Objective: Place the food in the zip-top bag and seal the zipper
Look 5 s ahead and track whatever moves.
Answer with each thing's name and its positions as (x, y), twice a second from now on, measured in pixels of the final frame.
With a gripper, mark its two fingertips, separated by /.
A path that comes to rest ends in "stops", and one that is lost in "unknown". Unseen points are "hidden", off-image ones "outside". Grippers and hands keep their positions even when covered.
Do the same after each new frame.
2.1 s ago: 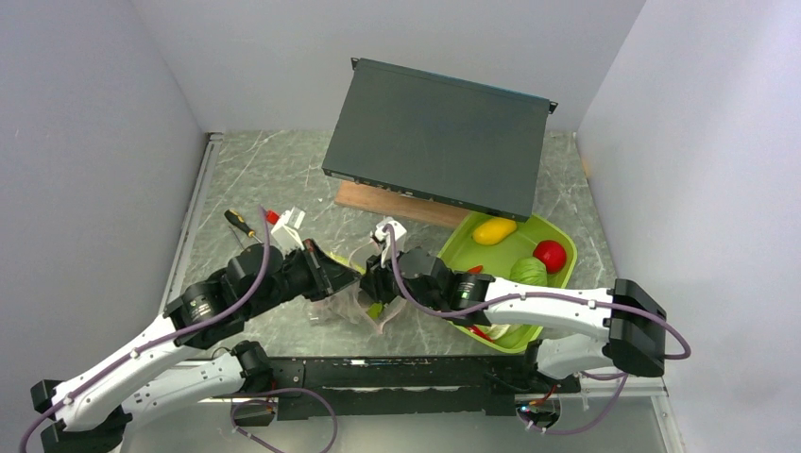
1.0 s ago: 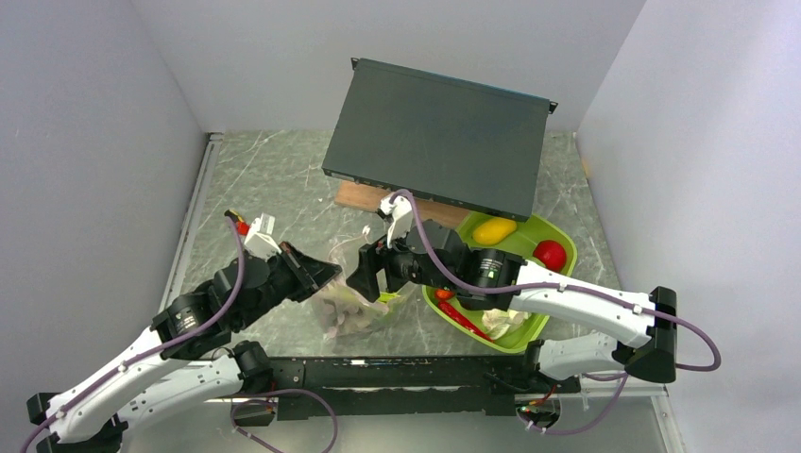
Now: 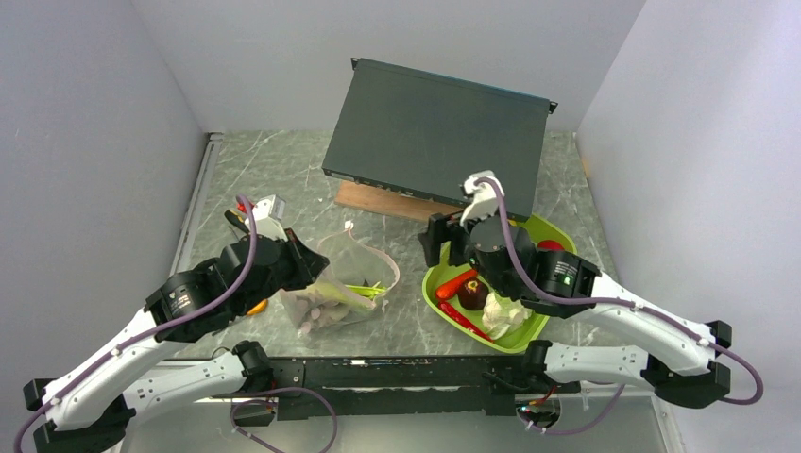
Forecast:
grey mushroom cluster: (315, 313) (310, 314) (309, 315) (307, 316) (305, 317) (304, 317) (304, 317) (303, 317) (301, 318) (299, 319) (308, 320)
dark purple round fruit: (472, 294) (472, 294) (472, 294) (472, 294) (472, 294) (472, 294) (455, 276) (436, 256) (395, 266) (355, 278) (353, 272)
robot's left gripper: (326, 260)/(326, 260) (325, 261)/(325, 261) (322, 264)/(322, 264) (328, 266)/(328, 266) (331, 266)/(331, 266) (331, 267)/(331, 267) (334, 267)/(334, 267) (334, 267)/(334, 267) (334, 266)/(334, 266) (335, 267)/(335, 267) (342, 266)/(342, 266)
robot's right gripper: (421, 233)/(458, 222) (449, 281)/(484, 279) (467, 283)/(504, 295) (457, 276)/(489, 284) (462, 281)/(490, 288) (465, 284)/(487, 289) (469, 271)/(485, 274) (434, 250)/(448, 251) (366, 261)/(376, 256) (355, 276)/(366, 267) (347, 272)/(360, 264)

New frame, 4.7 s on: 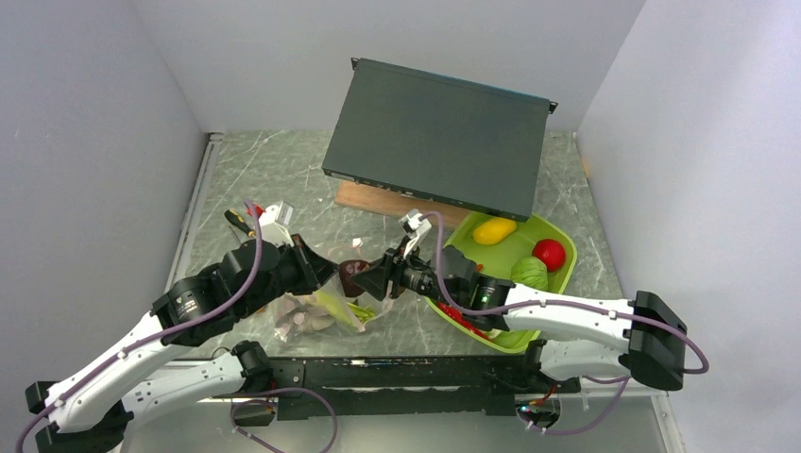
grey mushroom cluster: (300, 319) (313, 320) (319, 320) (319, 321) (317, 322) (312, 322) stops
green cabbage: (528, 275) (528, 275) (528, 275) (528, 275) hidden hidden hidden (528, 275) (528, 275) (533, 266) (552, 229)
robot's right gripper: (353, 275)/(364, 266) (346, 269)/(360, 261) (337, 266)/(363, 252) (348, 265)/(373, 250) (404, 240)/(435, 230) (487, 247)/(522, 259) (495, 259)/(525, 277) (522, 252)/(549, 276) (524, 258)/(551, 285) (523, 261)/(543, 278) (542, 249)/(546, 252)

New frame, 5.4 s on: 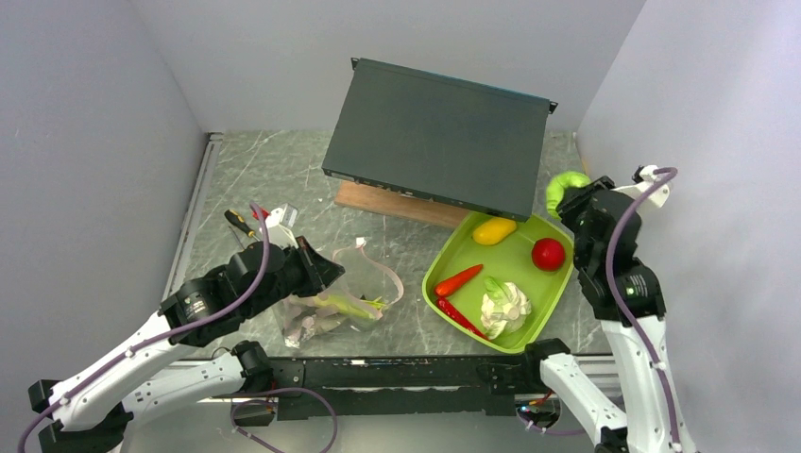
grey mushroom cluster: (309, 323) (309, 323) (308, 324) (303, 324) (324, 327) (326, 329) (325, 331) (321, 332) (315, 331) (310, 330) (308, 330)
green cabbage: (568, 195) (387, 230) (369, 269) (359, 281) (355, 276) (339, 286) (338, 287) (337, 288) (334, 291) stops
robot's right gripper: (573, 191)/(582, 199) (385, 213)/(390, 206) (370, 271)/(376, 260) (350, 282)/(359, 271) (347, 270)/(358, 261) (339, 281)/(356, 266) (339, 284)/(366, 263) (367, 271)/(396, 249) (461, 229)/(502, 233) (528, 239)/(560, 261) (538, 244)/(559, 269)

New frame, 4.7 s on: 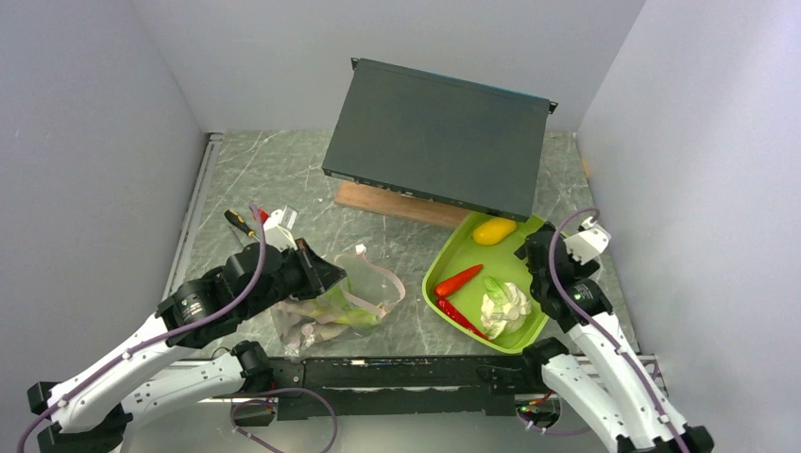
red tomato: hidden (548, 254) (547, 254) (552, 228) (558, 198) (560, 174) (433, 243) (353, 289) (351, 292) (351, 301) (351, 303)
robot's right gripper: (534, 245)/(562, 269) (538, 240)/(561, 268) (539, 236)/(562, 264) (540, 242)/(558, 262) (559, 217)/(578, 240) (550, 164)/(573, 184) (387, 241)/(398, 221) (350, 303)/(361, 279) (344, 301)/(361, 271) (360, 271)/(385, 242) (454, 232)/(492, 232)

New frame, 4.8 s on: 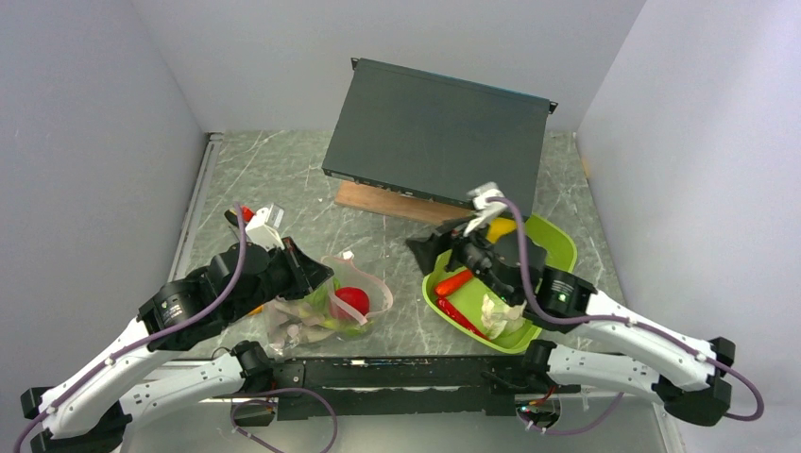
robot's right gripper: (408, 238)/(442, 222) (469, 250)/(506, 256) (468, 269)/(484, 278) (449, 278)/(466, 290) (451, 277)/(463, 286) (464, 275)/(464, 275) (462, 267)/(473, 272) (455, 251)/(467, 257) (458, 256)/(462, 258) (466, 245)/(467, 246) (442, 254)/(443, 253)

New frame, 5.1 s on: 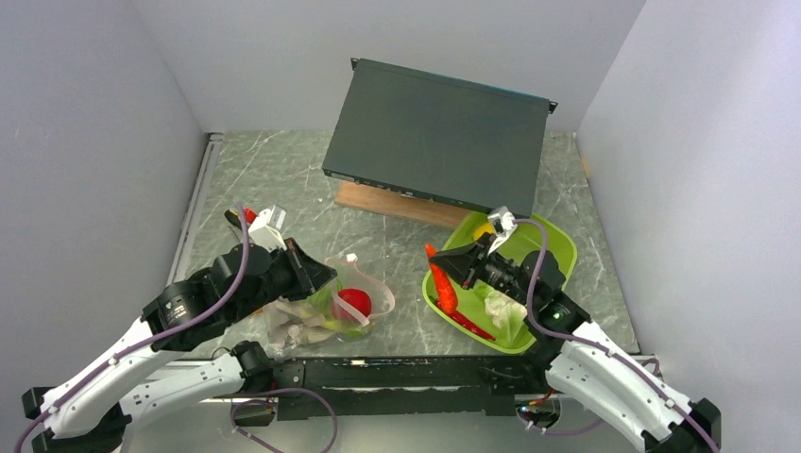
clear zip-top bag: (328, 304) (341, 300) (346, 302) (346, 304) (344, 304) (343, 303) (346, 303) (347, 303) (344, 306) (338, 303) (337, 302)
green celery stalk: (332, 320) (343, 314) (348, 313) (347, 312) (344, 311) (343, 310) (345, 311) (345, 312) (342, 313) stops
grey mushroom cluster: (298, 330) (316, 326) (327, 327) (328, 327) (326, 327) (324, 327) (325, 327) (325, 327) (319, 331) (319, 326) (319, 322)
green cabbage: (320, 298) (333, 289) (339, 288) (340, 288) (338, 287) (337, 287) (336, 287) (335, 288) (335, 291) (339, 286) (342, 284)
red tomato: (353, 304) (363, 299) (369, 296) (371, 294) (371, 291) (371, 289) (372, 292) (373, 293) (370, 302) (366, 304) hidden
orange carrot: (442, 280) (389, 254) (362, 265) (357, 280) (359, 289) (358, 293) (361, 294) (361, 295) (350, 301) (343, 302) (339, 307)
robot's right gripper: (432, 255)/(432, 255) (375, 230)/(376, 229) (356, 235)/(357, 234) (347, 254)/(351, 251) (356, 278)/(364, 270) (354, 291)/(378, 267) (353, 261)/(372, 237) (351, 277)/(358, 265) (360, 277)/(361, 275) (344, 287)/(345, 285) (341, 296)/(345, 289)

